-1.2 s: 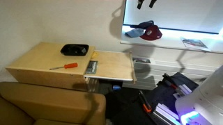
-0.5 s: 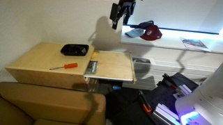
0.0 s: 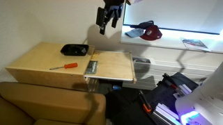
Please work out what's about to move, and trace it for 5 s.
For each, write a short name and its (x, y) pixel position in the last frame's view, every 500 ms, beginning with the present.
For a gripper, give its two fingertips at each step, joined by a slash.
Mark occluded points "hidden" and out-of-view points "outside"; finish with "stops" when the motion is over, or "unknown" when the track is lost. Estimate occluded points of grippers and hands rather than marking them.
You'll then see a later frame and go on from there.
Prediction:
orange-handled screwdriver: (66, 67) (66, 67) (66, 67) (66, 67) (66, 67) (66, 67) (66, 67) (67, 67) (69, 66) (72, 56) (85, 63)
black robot gripper: (102, 34)/(114, 27) (95, 47)/(104, 40) (87, 61)/(95, 54) (80, 70)/(86, 63) (72, 70)/(77, 64) (68, 70)/(71, 64) (67, 70)/(71, 65) (67, 69)/(70, 66) (68, 68)/(70, 65) (71, 56)/(74, 54) (79, 47)/(83, 45)

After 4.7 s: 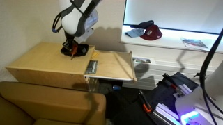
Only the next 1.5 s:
orange-handled screwdriver: (74, 51) (90, 70) (94, 71) (96, 72)
black robot gripper: (72, 51)/(75, 49) (83, 45)/(87, 43) (90, 47)/(97, 44) (95, 49)/(104, 45)

